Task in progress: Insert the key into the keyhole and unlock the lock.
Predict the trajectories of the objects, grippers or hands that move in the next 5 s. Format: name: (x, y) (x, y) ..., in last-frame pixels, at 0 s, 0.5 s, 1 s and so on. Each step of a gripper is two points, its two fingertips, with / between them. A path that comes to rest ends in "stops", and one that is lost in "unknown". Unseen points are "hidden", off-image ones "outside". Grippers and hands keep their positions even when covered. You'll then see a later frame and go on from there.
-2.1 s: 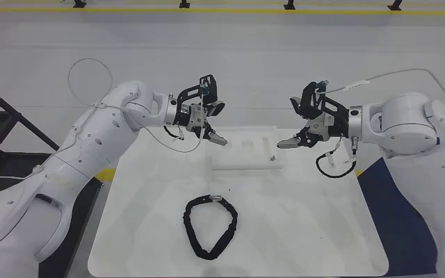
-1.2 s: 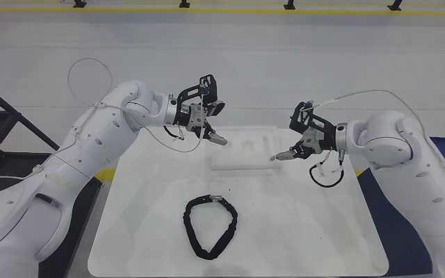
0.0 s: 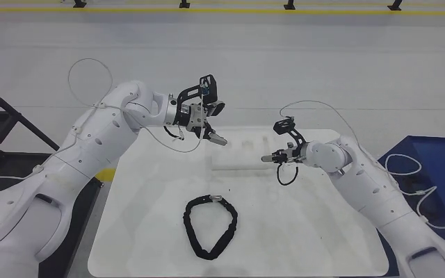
small silver key: hidden hidden hidden hidden hidden hidden (271, 156) (271, 152) (274, 147) (281, 142) (286, 134)
robot's right gripper: (261, 161)/(287, 150) (254, 156)/(281, 151) (254, 158)/(281, 153) (252, 162)/(279, 157) (259, 160)/(273, 159) (265, 161)/(273, 160) (271, 159)/(271, 159) (271, 149)/(272, 149) (274, 151)/(275, 151) (283, 143)/(284, 143) (286, 135)/(287, 135)

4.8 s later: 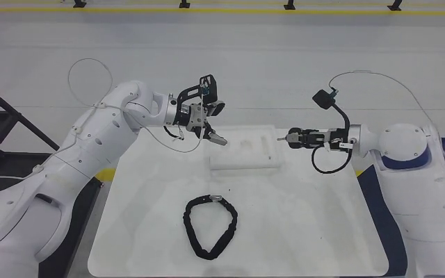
small silver key: (284, 139) (288, 130) stops
robot's left gripper: (222, 106)/(226, 145) (222, 106)/(226, 145) (210, 120)/(217, 153) (200, 158)/(204, 190) (199, 174)/(199, 211) (210, 175)/(208, 213) (214, 179)/(210, 216) stops
robot's right gripper: (285, 139)/(285, 139) (289, 130)/(289, 130) stops

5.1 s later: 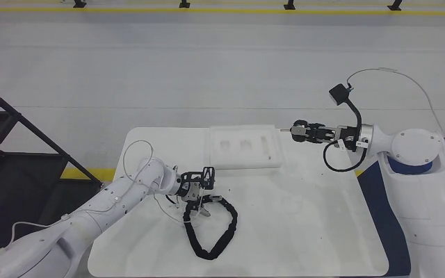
small silver key: (288, 130) (288, 130) (288, 130) (288, 130) (283, 140) (279, 155) (277, 168) (276, 174) (275, 178) (263, 198) (248, 205)
black chain lock: (211, 226) (211, 226) (212, 224) (213, 223) (215, 216) (225, 201) (235, 187) (240, 183) (242, 194) (245, 196) (255, 201)
robot's left gripper: (213, 180)/(209, 217) (212, 182)/(204, 219) (215, 185)/(209, 214) (218, 196)/(217, 197) (226, 181)/(226, 183) (234, 171)/(234, 173) (247, 157)/(247, 159) (249, 160)/(249, 162) (249, 183)/(249, 185) (253, 183)/(253, 185) (261, 188)/(261, 190)
robot's right gripper: (289, 130)/(289, 130) (289, 130)/(289, 130) (289, 130)/(289, 130) (289, 130)/(289, 130) (285, 136)/(285, 136) (277, 170)/(277, 170) (277, 175)/(277, 176) (277, 173)/(277, 173) (277, 177)/(277, 177) (264, 196)/(264, 196) (257, 200)/(257, 200)

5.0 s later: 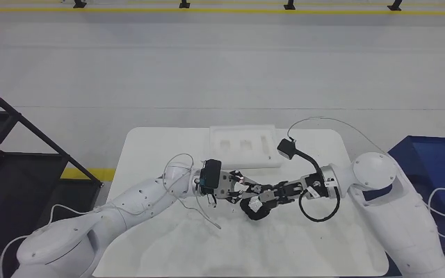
small silver key: (247, 206) (261, 188) (270, 169) (274, 167) (280, 169) (277, 175) (276, 177) (276, 178) (275, 180) (273, 180) (271, 176)
black chain lock: (255, 201) (254, 199) (250, 186) (251, 187) (254, 194) stops
robot's left gripper: (261, 188)/(261, 190) (255, 182)/(255, 184) (255, 170)/(255, 172) (260, 174)/(260, 176) (265, 175)/(265, 177) (268, 177)/(267, 179) (269, 178)/(269, 180) (270, 178)/(269, 180) (271, 180)/(271, 182) (270, 181)/(270, 183) (269, 177)/(269, 179)
robot's right gripper: (258, 199)/(258, 199) (264, 184)/(265, 184) (271, 169)/(271, 169) (274, 166)/(275, 166) (281, 171)/(282, 170) (277, 177)/(278, 177) (275, 178)/(276, 178) (275, 177)/(276, 177) (274, 180)/(275, 179) (273, 180)/(273, 180) (270, 175)/(270, 175)

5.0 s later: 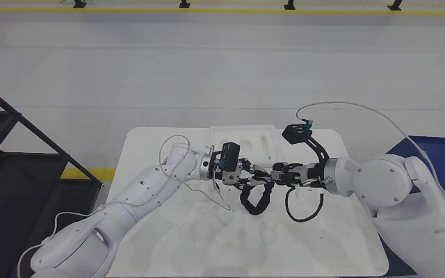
small silver key: (271, 176) (269, 174) (270, 174) (271, 171) (270, 165) (274, 163) (273, 162) (273, 165) (273, 176) (270, 181) (268, 183)
black chain lock: (257, 194) (255, 193) (253, 193) (251, 192) (249, 189) (250, 189) (253, 189) (253, 190) (253, 195) stops
robot's left gripper: (269, 177)/(269, 179) (268, 175)/(268, 177) (266, 174)/(265, 176) (257, 170)/(257, 172) (256, 167)/(256, 169) (262, 166)/(262, 167) (266, 167)/(266, 168) (266, 167)/(266, 169) (266, 178)/(266, 180) (264, 183)/(264, 185) (262, 183)/(262, 185)
robot's right gripper: (270, 175)/(270, 175) (268, 173)/(268, 173) (262, 169)/(270, 169) (263, 163)/(282, 157) (266, 197)/(281, 164) (265, 196)/(282, 157) (256, 204)/(272, 161) (265, 200)/(280, 157) (274, 205)/(277, 154) (270, 190)/(271, 169) (267, 186)/(268, 176)

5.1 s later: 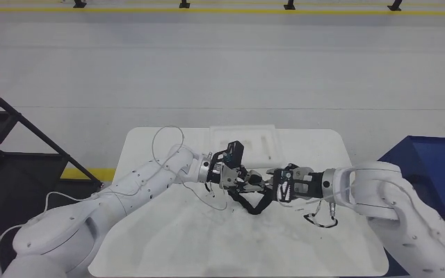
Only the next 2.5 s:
small silver key: (268, 183) (262, 184) (257, 185) (252, 188) (252, 191) (254, 192)
robot's left gripper: (263, 184)/(263, 185) (264, 185)/(264, 187) (262, 182)/(262, 184) (245, 183)/(245, 185) (244, 176)/(244, 199) (227, 133)/(231, 169)
robot's right gripper: (267, 186)/(268, 176) (266, 181)/(266, 180) (265, 182)/(271, 169) (266, 196)/(284, 157) (267, 200)/(282, 163) (260, 191)/(271, 153)

